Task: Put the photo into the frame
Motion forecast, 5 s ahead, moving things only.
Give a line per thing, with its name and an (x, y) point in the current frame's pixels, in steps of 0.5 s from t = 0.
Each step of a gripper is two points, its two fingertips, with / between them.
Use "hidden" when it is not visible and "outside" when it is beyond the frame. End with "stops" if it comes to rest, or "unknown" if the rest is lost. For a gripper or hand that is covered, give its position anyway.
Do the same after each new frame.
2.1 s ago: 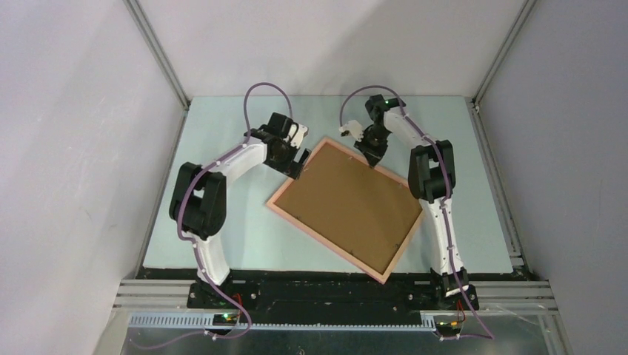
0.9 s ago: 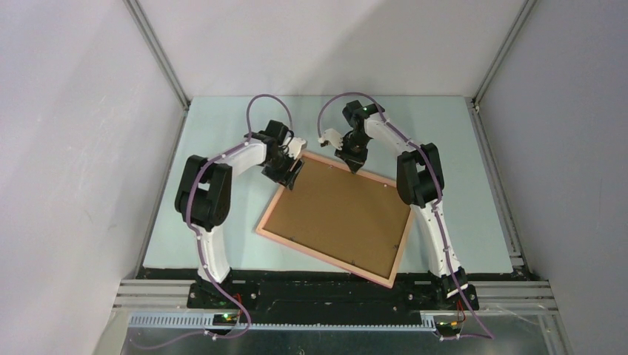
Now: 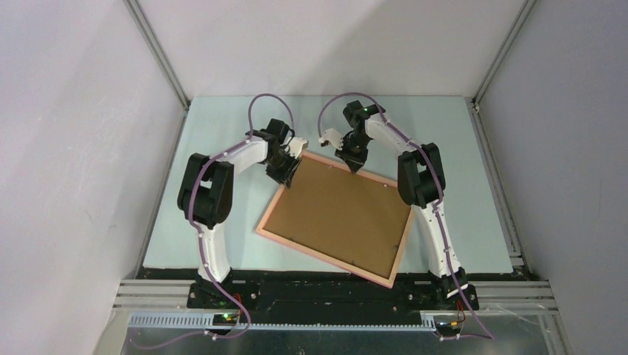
pink picture frame with photo: (341, 213) (341, 213) (341, 213) (341, 213) (341, 213) (341, 213) (341, 208) (341, 199) (341, 193) stops
robot's left gripper: (282, 183)/(288, 187) (282, 183)/(287, 186) (275, 182)/(289, 190) (272, 187)/(283, 192) (273, 190)/(285, 194) (273, 190)/(286, 195) (273, 195)/(285, 199) (272, 199)/(285, 202) (275, 203)/(287, 206) stops
robot's right gripper: (353, 172)/(353, 170) (353, 172)/(353, 171) (352, 173)/(354, 167) (364, 168)/(372, 156) (404, 194)/(420, 186) (411, 212)/(427, 208) (402, 206)/(415, 205) (391, 173)/(404, 172) (391, 171)/(406, 169) (401, 193)/(418, 190) (401, 195)/(411, 193)

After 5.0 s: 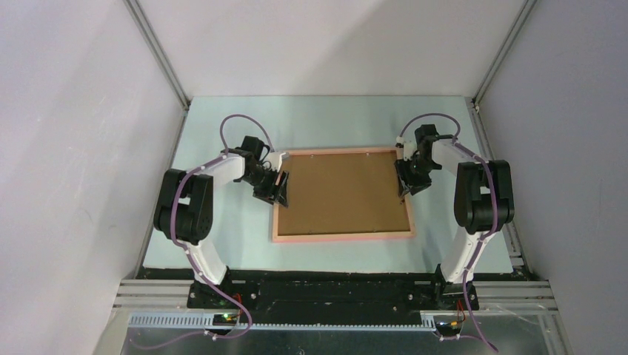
robot's left gripper: (275, 203)/(287, 206) (275, 203)/(287, 206) (275, 203)/(287, 206) (275, 203)/(287, 206) (275, 203)/(287, 206) (275, 203)/(287, 206) (271, 199)/(285, 203) (261, 187)/(279, 195) (246, 177)/(270, 187) (239, 181)/(263, 193) (239, 186)/(262, 198)
robot's right gripper: (401, 195)/(411, 194) (401, 197)/(409, 196) (402, 198)/(408, 196) (403, 199)/(408, 196) (403, 199)/(408, 195) (403, 200)/(409, 195) (406, 197)/(416, 192) (408, 183)/(421, 177) (384, 217)/(398, 198) (369, 246)/(375, 222) (364, 245)/(368, 224)

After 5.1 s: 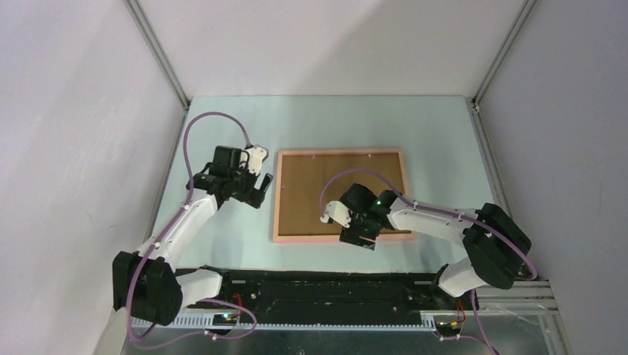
pink picture frame with photo: (342, 194) (342, 194) (342, 194) (341, 194) (342, 188) (347, 182) (350, 179) (353, 178) (348, 182) (344, 185) (341, 187)
robot's left gripper: (239, 186)/(262, 198) (239, 187)/(262, 199) (239, 187)/(262, 199) (242, 184)/(265, 199) (273, 179)/(288, 207) (308, 178)/(312, 210) (323, 180)/(324, 199) (324, 183)/(324, 190) (318, 186)/(317, 193) (308, 184)/(308, 191) (305, 186)/(305, 193)
robot's right gripper: (364, 244)/(368, 223) (364, 243)/(367, 229) (365, 240)/(366, 234) (363, 244)/(363, 239) (356, 222)/(357, 219) (363, 207)/(364, 203) (367, 198)/(368, 195) (371, 192)/(373, 187) (381, 191)/(391, 163) (382, 207)/(390, 174) (377, 199)/(385, 167)

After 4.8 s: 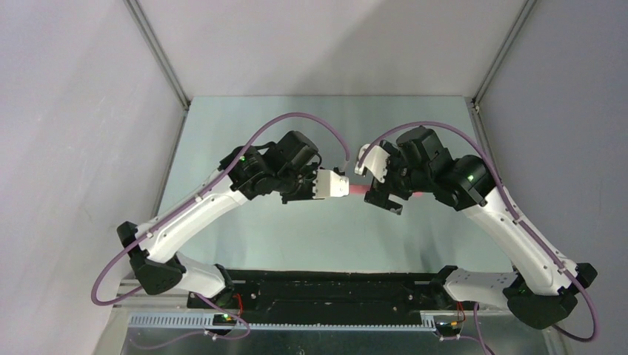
pink picture frame with photo: (341, 187) (341, 186) (341, 186) (351, 169) (361, 151) (370, 137) (370, 147) (359, 161) (355, 169) stops
robot's left gripper: (305, 186)/(305, 194) (305, 184)/(305, 191) (303, 183)/(303, 190) (298, 160)/(301, 192) (278, 128)/(292, 160) (275, 134)/(290, 165) (277, 144)/(292, 173) (278, 148)/(293, 176) (281, 150)/(295, 177) (282, 153)/(296, 180) (282, 156)/(296, 183)
robot's right gripper: (378, 200)/(386, 167) (376, 198)/(382, 173) (377, 192)/(378, 182) (377, 188)/(379, 180) (381, 153)/(385, 148) (401, 133)/(406, 133) (407, 150)/(410, 151) (397, 178)/(399, 181) (390, 192)/(397, 199) (391, 193)/(401, 202) (396, 191)/(413, 201)

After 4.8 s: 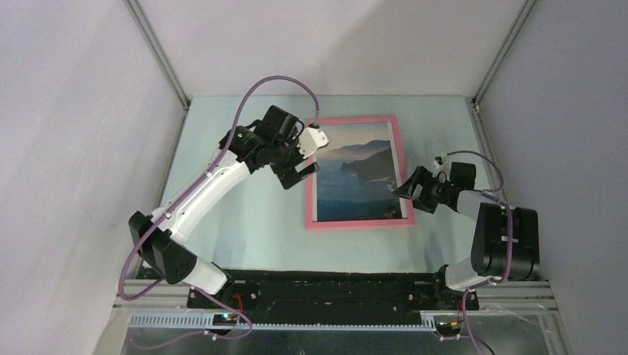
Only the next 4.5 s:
robot's left gripper: (283, 153)/(297, 180) (272, 157)/(289, 182) (237, 148)/(265, 167) (210, 160)/(244, 173) (194, 182)/(227, 185) (186, 192)/(219, 186) (193, 193)/(225, 189) (195, 193)/(226, 190) (199, 194)/(230, 192) (200, 193)/(231, 192)
robot's right gripper: (394, 192)/(409, 203) (404, 183)/(423, 190) (422, 169)/(446, 172) (432, 168)/(460, 170) (435, 183)/(464, 185) (434, 188)/(464, 188) (440, 188)/(472, 189) stops

